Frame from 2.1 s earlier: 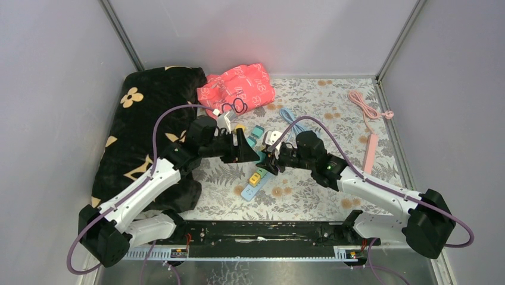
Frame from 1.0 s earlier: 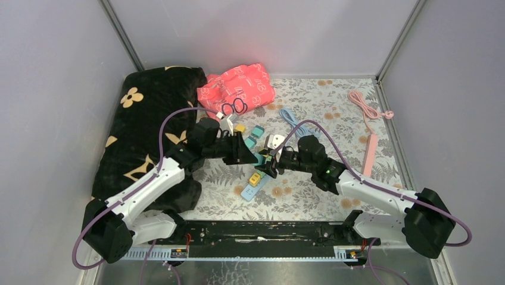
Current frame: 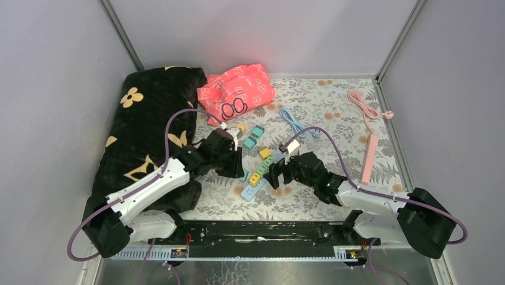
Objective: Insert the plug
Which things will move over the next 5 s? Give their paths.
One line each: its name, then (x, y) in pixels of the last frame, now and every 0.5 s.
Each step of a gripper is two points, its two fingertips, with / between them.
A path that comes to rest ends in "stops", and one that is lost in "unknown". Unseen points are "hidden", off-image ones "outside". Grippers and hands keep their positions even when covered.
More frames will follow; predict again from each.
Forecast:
teal plug: (244, 174) (243, 184) (244, 187) (244, 188) (245, 187) (246, 187) (246, 187) (247, 187) hidden hidden hidden
robot's left gripper: (238, 173)/(244, 174) (239, 182)/(244, 184) (241, 185)/(246, 187) (241, 186)/(246, 188) (242, 186)/(247, 189) (244, 184)/(249, 187) (244, 184)/(249, 187) (245, 185)/(249, 188) stops
robot's right gripper: (264, 174)/(279, 162) (267, 173)/(282, 173) (268, 178)/(275, 183) (266, 177)/(270, 182) stops

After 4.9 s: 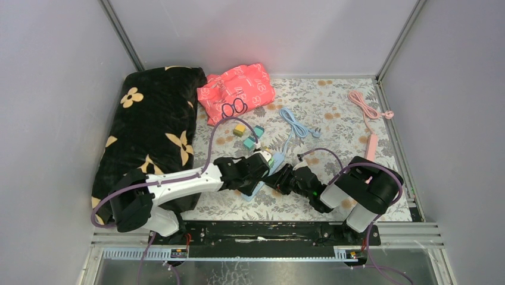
blue power strip: (263, 176) (263, 176) (263, 176) (263, 176) (263, 176) (263, 176) (263, 176) (282, 157) (292, 133) stops
robot's left gripper: (247, 188)/(251, 191) (246, 189)/(251, 192) (246, 190)/(251, 192) (242, 189)/(256, 196) (236, 194)/(254, 202) (242, 193)/(255, 199) (244, 194)/(253, 198) (263, 171)/(273, 174) (274, 146)/(283, 148) (272, 143)/(288, 147) (256, 132)/(278, 135)
robot's right gripper: (263, 179)/(266, 182) (263, 179)/(266, 182) (263, 179)/(266, 182) (264, 178)/(269, 181) (270, 170)/(281, 174) (291, 167)/(308, 169) (295, 168)/(314, 170) (303, 163)/(323, 165) (306, 162)/(327, 165) (307, 162)/(329, 164) (306, 157)/(329, 157)

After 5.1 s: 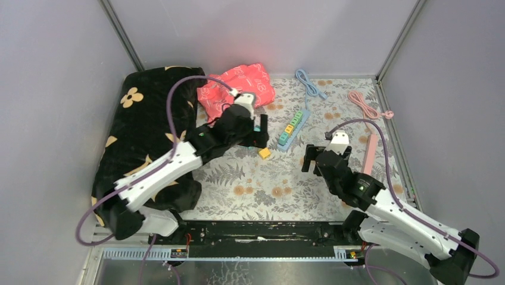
pink power strip: (369, 159) (369, 159) (369, 159) (368, 159) (368, 159) (361, 159) (345, 157) (326, 158) (306, 165) (296, 167) (294, 166)
robot's left gripper: (245, 132)/(267, 136) (214, 139)/(237, 145) (199, 143)/(223, 147) (195, 142)/(219, 145) (196, 142)/(219, 145) (196, 142)/(219, 144) (205, 145)/(227, 148) (228, 158)/(249, 164) (257, 177)/(279, 187) (264, 183)/(285, 192) (267, 182)/(286, 191)
robot's right gripper: (306, 156)/(330, 157) (323, 146)/(347, 152) (354, 144)/(376, 156) (366, 150)/(381, 167) (359, 158)/(371, 169) (355, 163)/(361, 167) (337, 162)/(344, 165) (313, 163)/(319, 166) (299, 168)/(304, 172) (286, 169)/(295, 175) (288, 160)/(305, 169)

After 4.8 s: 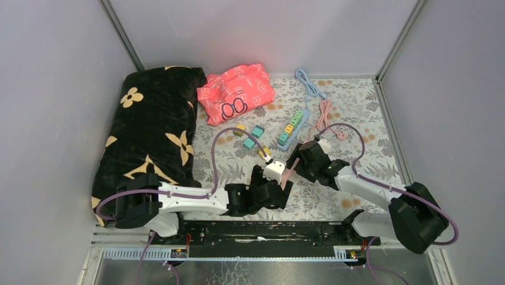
robot's left gripper: (267, 182)/(287, 192) (268, 175)/(286, 183) (273, 178)/(284, 183) (278, 179)/(283, 181) (277, 184)/(281, 185) (279, 186)/(283, 185) (279, 186)/(283, 185) (265, 179)/(277, 179) (252, 176)/(268, 176) (245, 175)/(262, 175) (240, 172)/(258, 172)
robot's right gripper: (286, 164)/(301, 172) (292, 160)/(310, 168) (294, 162)/(312, 170) (292, 163)/(310, 170) (297, 154)/(314, 164) (294, 153)/(306, 162) (295, 154)/(304, 161) (298, 158)/(307, 163) (293, 157)/(302, 161) (288, 153)/(302, 160) (294, 160)/(306, 165)

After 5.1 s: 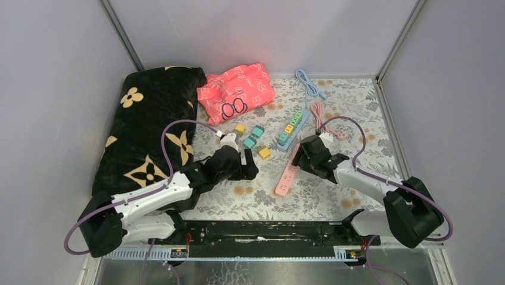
teal plug: (249, 142) (249, 142) (249, 142) hidden hidden hidden hidden hidden (269, 169) (267, 169) (262, 165)
robot's left gripper: (239, 169)/(258, 169) (232, 154)/(250, 154) (237, 148)/(251, 149) (242, 143)/(255, 146) (246, 143)/(254, 145) (246, 144)/(254, 146) (257, 149)/(265, 154) (259, 164)/(267, 171) (262, 168)/(269, 176) (261, 168)/(268, 176) (255, 165)/(270, 179)
robot's right gripper: (294, 161)/(307, 166) (292, 159)/(309, 162) (293, 158)/(310, 161) (293, 159)/(309, 161) (292, 159)/(309, 162) (291, 158)/(308, 161) (284, 160)/(299, 162) (273, 154)/(286, 156) (266, 159)/(274, 161) (266, 166)/(269, 167) (265, 162)/(267, 163)

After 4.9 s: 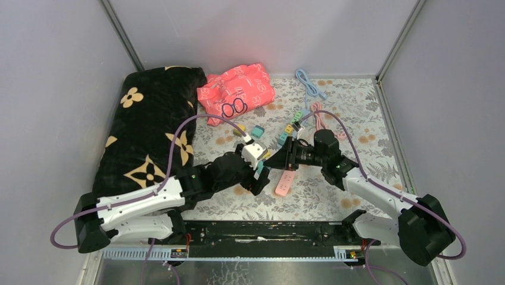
teal plug: (261, 165) (265, 160) (266, 155) (267, 153) (267, 153) (269, 152) (263, 154) (257, 165) (262, 165) (268, 161) (270, 160)
robot's left gripper: (255, 165)/(270, 180) (249, 157)/(265, 165) (256, 158)/(264, 158) (265, 154)/(267, 154) (265, 154)/(267, 153) (267, 153)/(269, 152) (259, 155)/(263, 156) (253, 166)/(258, 167) (258, 165)/(263, 166) (264, 162)/(269, 163) (265, 161)/(270, 163)
robot's right gripper: (264, 163)/(267, 165) (269, 157)/(270, 158) (271, 151)/(271, 152) (272, 150)/(272, 150) (272, 149)/(271, 150) (273, 149)/(273, 149) (283, 150)/(295, 152) (294, 157)/(308, 162) (293, 166)/(301, 171) (287, 167)/(290, 169) (278, 177)/(282, 179)

